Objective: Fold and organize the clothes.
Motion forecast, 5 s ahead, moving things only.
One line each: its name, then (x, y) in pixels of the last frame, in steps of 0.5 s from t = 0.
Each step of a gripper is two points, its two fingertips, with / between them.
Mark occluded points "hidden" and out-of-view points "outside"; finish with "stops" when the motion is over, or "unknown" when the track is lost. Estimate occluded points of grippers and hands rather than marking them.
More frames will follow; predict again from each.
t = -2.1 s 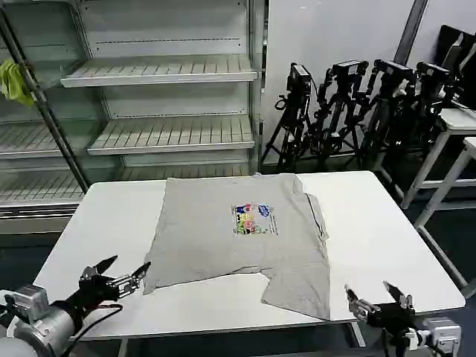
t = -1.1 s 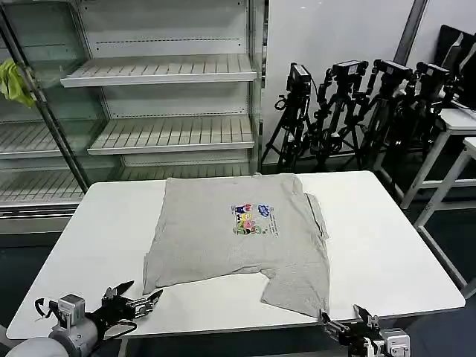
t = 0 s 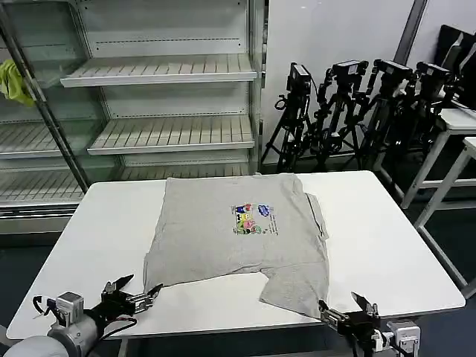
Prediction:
grey printed T-shirt: (245, 234) (245, 234) (245, 234) (245, 234) (245, 234) (246, 234) (245, 233) (243, 226) (242, 222) (241, 216) (239, 213)
robot's left gripper: (136, 277)/(161, 284) (136, 279)/(160, 286) (151, 284)/(155, 285) (157, 289)/(158, 289) (158, 290)/(159, 291) (159, 287)/(160, 287) (152, 267)/(154, 267) (151, 251)/(153, 251) (159, 236)/(160, 236) (168, 225)/(169, 225) (164, 214)/(165, 214)
robot's right gripper: (312, 295)/(341, 291) (301, 308)/(329, 302) (303, 311)/(319, 307) (312, 314)/(313, 314) (314, 316)/(314, 316) (322, 299)/(322, 299) (334, 266)/(334, 266) (335, 243)/(335, 243) (326, 220)/(326, 220) (310, 202)/(310, 202) (300, 195)/(300, 195)

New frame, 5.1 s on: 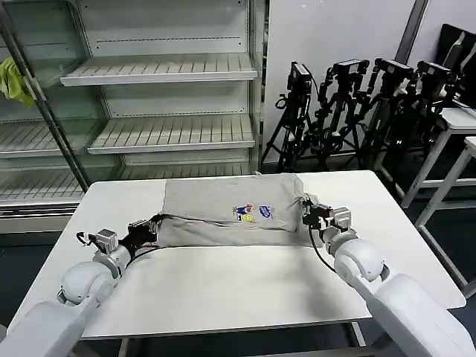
robot's left gripper: (163, 213)/(164, 214) (151, 212)/(173, 218) (137, 206)/(159, 212) (142, 225)/(165, 230) (152, 233)/(174, 239) (163, 238)/(164, 238) (161, 239)/(162, 239) (161, 241)/(162, 241) stops
robot's right gripper: (299, 193)/(299, 193) (290, 195)/(312, 187) (307, 200)/(330, 193) (316, 229)/(341, 221) (315, 237)/(340, 230) (320, 235)/(323, 234) (322, 236)/(322, 236) (325, 239)/(325, 239) (313, 242)/(337, 235) (308, 233)/(325, 228) (315, 229)/(315, 229)

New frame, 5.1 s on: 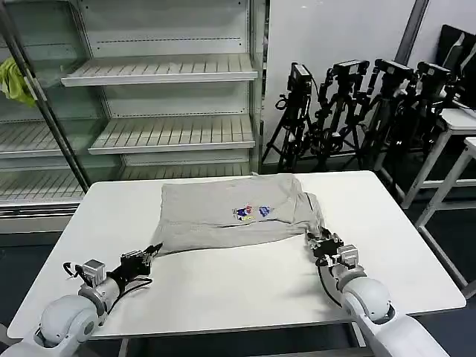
grey printed T-shirt: (237, 213) (239, 215) (245, 224) (250, 243) (251, 256) (253, 263) (254, 268) stops
robot's left gripper: (160, 244)/(161, 244) (158, 246)/(159, 246) (154, 257)/(155, 257) (149, 284)/(150, 285) (151, 312)/(152, 313) (138, 311)/(164, 326) (140, 304)/(166, 321) (128, 252)/(154, 266) (118, 230)/(142, 240) (139, 219)/(161, 226) (153, 218)/(174, 224)
robot's right gripper: (315, 229)/(315, 229) (322, 232)/(322, 232) (333, 248)/(333, 248) (349, 268)/(349, 268) (352, 283)/(352, 283) (341, 297)/(368, 282) (343, 285)/(371, 271) (344, 231)/(373, 221) (319, 195)/(343, 189) (293, 181)/(315, 175) (287, 186)/(308, 181)

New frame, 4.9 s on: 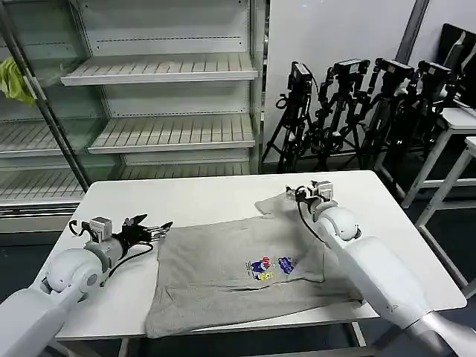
grey printed T-shirt: (254, 268) (254, 268) (254, 268) (254, 268) (254, 268) (254, 267) (255, 267) (256, 265) (258, 263) (260, 260) (260, 268)
robot's left gripper: (150, 217)/(172, 222) (159, 223)/(181, 228) (160, 228)/(181, 233) (160, 227)/(177, 231) (168, 231)/(169, 231) (168, 232)/(169, 232) (168, 231)/(169, 231) (174, 224)/(175, 224) (174, 220)/(175, 220) (170, 219)/(171, 219) (164, 226)/(165, 227)
robot's right gripper: (288, 185)/(309, 180) (286, 191)/(307, 187) (286, 198)/(307, 194) (288, 202)/(309, 197) (292, 201)/(302, 199) (297, 202)/(297, 202) (300, 200)/(300, 200) (309, 194)/(309, 194) (315, 191)/(315, 191) (324, 196)/(324, 196) (326, 214)/(326, 214)

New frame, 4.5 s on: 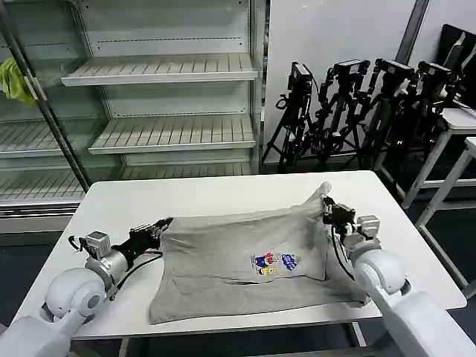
grey printed T-shirt: (260, 260) (260, 268) (260, 277) (260, 279) (260, 281) (260, 282) (260, 282) (262, 281) (263, 281) (255, 281) (220, 278)
robot's left gripper: (170, 219)/(171, 219) (164, 226)/(165, 227) (165, 247)/(166, 247) (168, 262)/(169, 262) (157, 264)/(180, 273) (143, 259)/(168, 266) (150, 278)/(174, 281) (172, 287)/(174, 287) (178, 292)/(179, 292) (172, 285)/(173, 286) (131, 273)/(133, 273)
robot's right gripper: (324, 196)/(324, 196) (326, 214)/(326, 214) (330, 227)/(330, 227) (333, 234)/(333, 234) (328, 247)/(355, 238) (348, 230)/(379, 222) (346, 216)/(380, 208) (344, 215)/(379, 208) (343, 216)/(378, 208) (340, 216)/(375, 208) (332, 212)/(365, 204)

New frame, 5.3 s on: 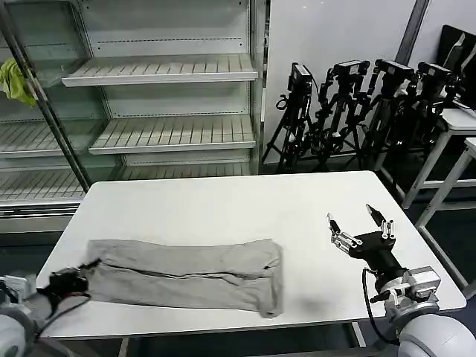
grey printed T-shirt: (187, 276) (134, 271) (152, 271) (174, 272) (184, 273) (188, 274) (191, 276) stops
robot's left gripper: (96, 261)/(98, 261) (48, 239)/(50, 239) (95, 234)/(97, 235) (150, 238)/(152, 239) (181, 240)/(183, 241) (183, 248)/(208, 258) (186, 246)/(211, 256) (160, 250)/(185, 257) (141, 263)/(166, 267) (150, 269)/(151, 270) (153, 268)/(154, 269)
robot's right gripper: (330, 210)/(363, 202) (330, 208)/(363, 200) (337, 208)/(369, 200) (349, 212)/(382, 205) (352, 216)/(386, 209) (352, 219)/(385, 212) (350, 221)/(384, 213) (345, 220)/(378, 213) (342, 220)/(375, 213) stops

